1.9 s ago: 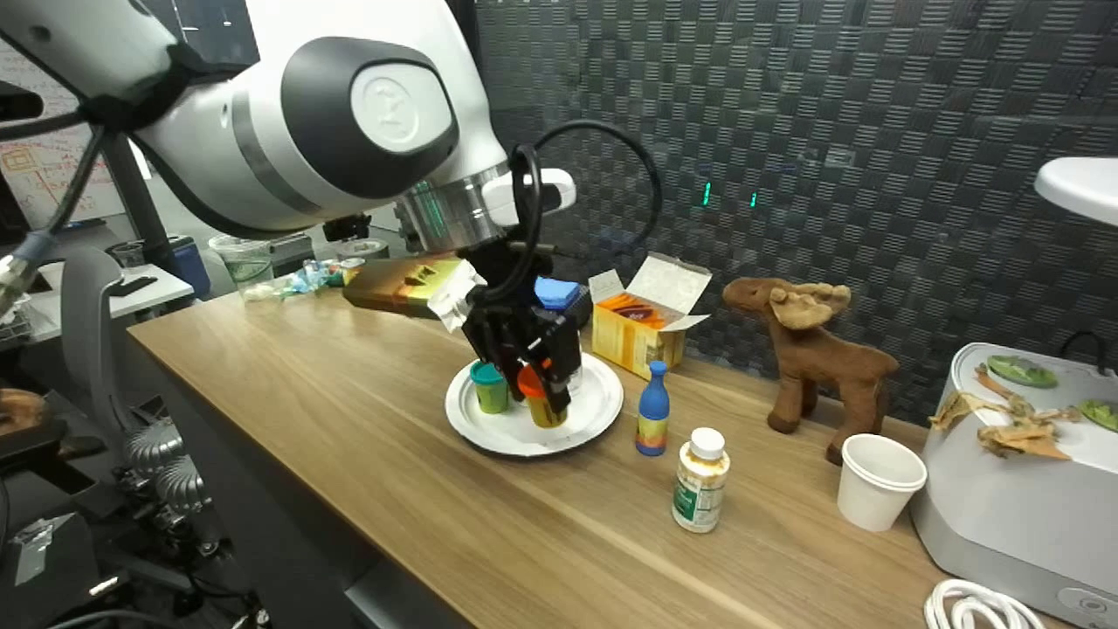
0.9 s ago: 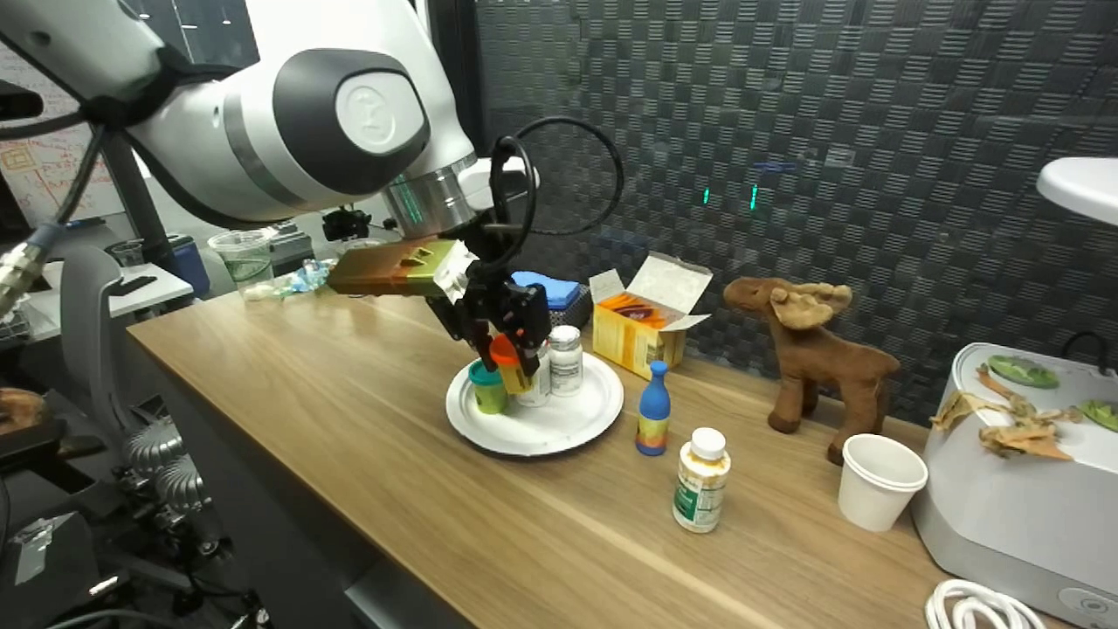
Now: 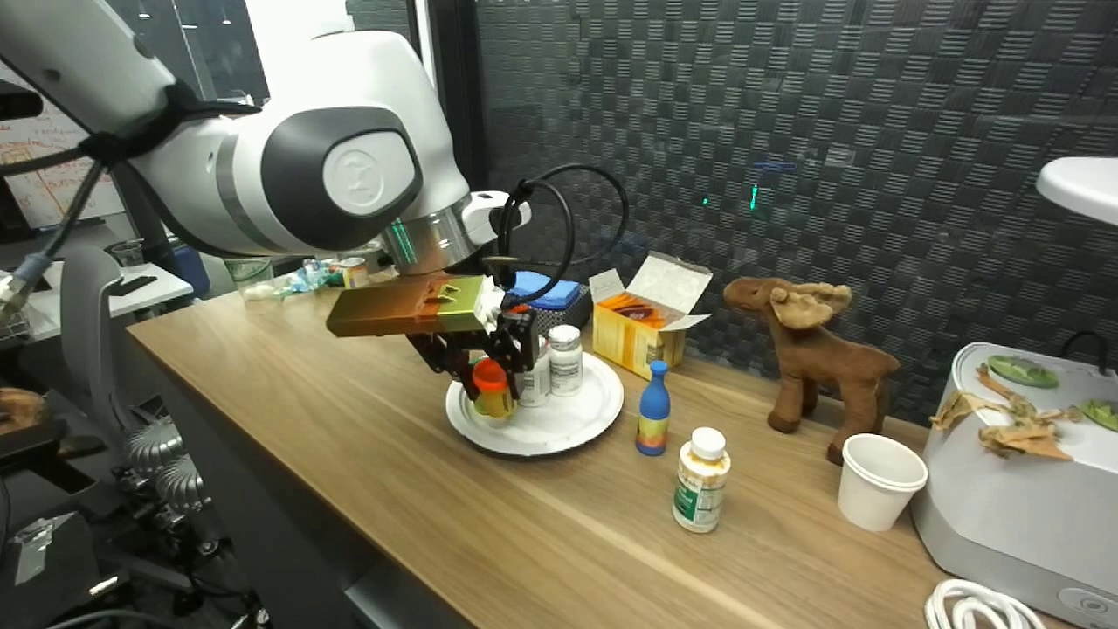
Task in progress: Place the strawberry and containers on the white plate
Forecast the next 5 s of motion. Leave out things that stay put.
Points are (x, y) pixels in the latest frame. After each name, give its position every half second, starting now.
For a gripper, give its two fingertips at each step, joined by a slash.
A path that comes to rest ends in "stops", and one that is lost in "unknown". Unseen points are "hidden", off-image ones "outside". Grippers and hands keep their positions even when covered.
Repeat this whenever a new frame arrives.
pill bottle with green label: (701, 480) (701, 480) (701, 480) (701, 480) (701, 480) (701, 480) (701, 480) (702, 480) (697, 466) (630, 356) (595, 338)
gripper: (516, 394)/(477, 395) (514, 412)/(474, 415) (521, 414)/(481, 416) (546, 383)/(475, 386) (596, 399)/(523, 384) (692, 439)/(617, 397) (731, 465)/(662, 416) (724, 483)/(690, 453) (724, 475)/(694, 447) (650, 341)/(623, 335) (595, 269)/(566, 272)

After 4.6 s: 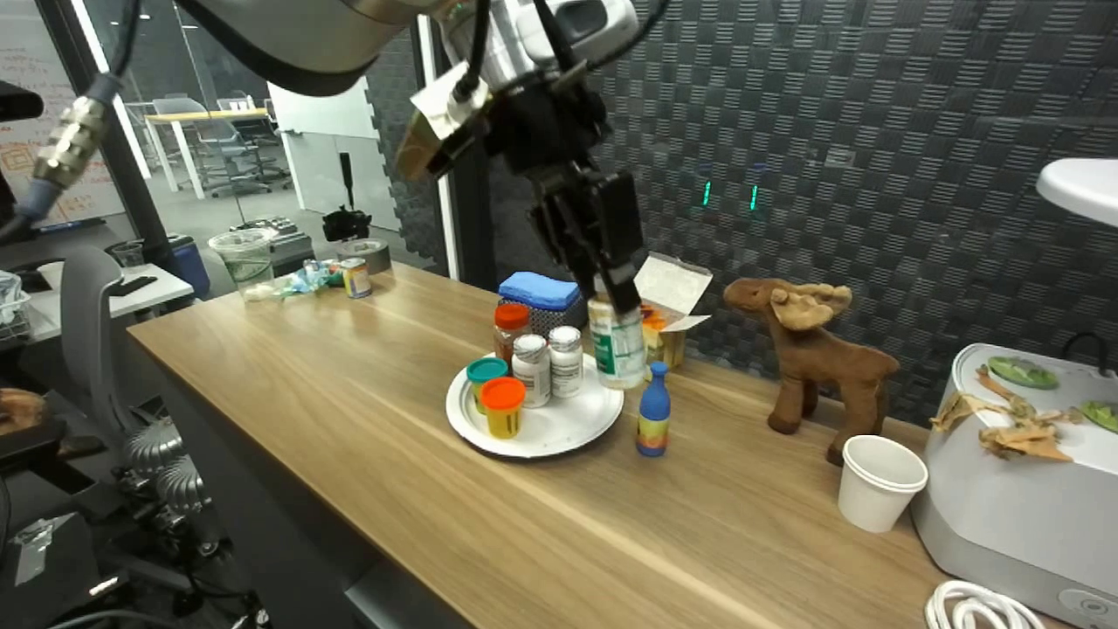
pill bottle with green label: (617, 334) (589, 339) (561, 344) (555, 355) (562, 366) (569, 369) (575, 372) stops
gripper: (631, 308)/(604, 306) (591, 274)/(563, 276) (567, 319)/(540, 314) (565, 347)/(541, 338) (580, 358)/(556, 347) (593, 363)/(569, 351) (591, 366)/(568, 354) (601, 361)/(567, 344) (620, 328)/(569, 309) (664, 355)/(613, 327) (683, 390)/(635, 353)

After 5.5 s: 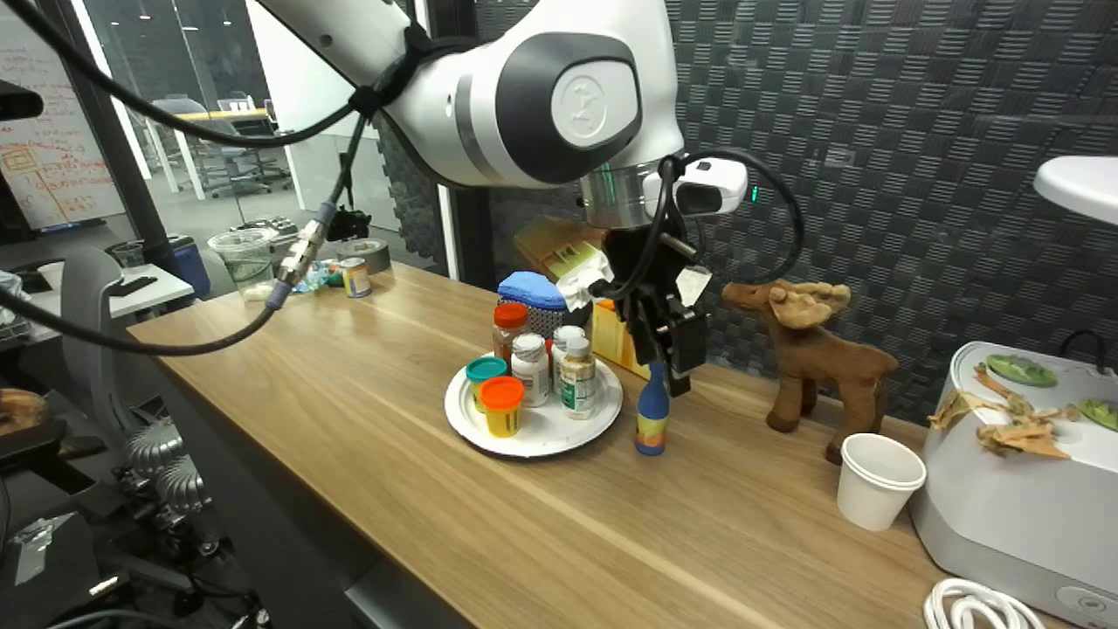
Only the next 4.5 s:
blue toy bottle: (653, 412) (653, 414) (631, 401) (552, 371) (533, 387) stops
gripper: (680, 393)/(648, 364) (668, 388)/(659, 379) (649, 368)/(641, 360) (561, 336)/(555, 330) (534, 356)/(529, 349) (545, 355)/(540, 348) (546, 361)/(541, 354) (549, 372)/(537, 355) (554, 352)/(523, 323) (479, 242)/(426, 236)

